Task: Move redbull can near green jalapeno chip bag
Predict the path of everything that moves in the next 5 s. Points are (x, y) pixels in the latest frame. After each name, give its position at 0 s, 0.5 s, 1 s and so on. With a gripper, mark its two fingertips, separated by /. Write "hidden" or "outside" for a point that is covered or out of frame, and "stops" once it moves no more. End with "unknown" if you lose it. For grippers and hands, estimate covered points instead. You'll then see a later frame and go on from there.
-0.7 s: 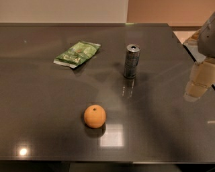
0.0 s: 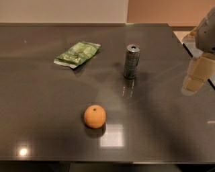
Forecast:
slim redbull can: (132, 61) (132, 61) (132, 61) (132, 61) (132, 61) (132, 61) (132, 61) (132, 61) (128, 56) (122, 51) (112, 46)
robot gripper: (187, 92)/(185, 40) (176, 82)/(179, 36) (164, 73)/(171, 33) (151, 67)/(163, 31) (141, 63)/(156, 32) (136, 63)/(151, 34) (132, 63)/(145, 38) (130, 60)/(138, 45) (127, 53)/(132, 44) (120, 47)/(125, 39) (110, 43)/(115, 35)

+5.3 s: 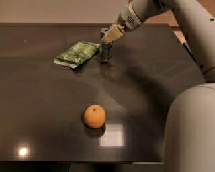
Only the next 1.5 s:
slim redbull can: (106, 45) (100, 45) (98, 46) (96, 46)
robot gripper: (104, 41)/(109, 33) (98, 41)/(103, 33) (96, 42)/(100, 34) (94, 43)/(99, 35)

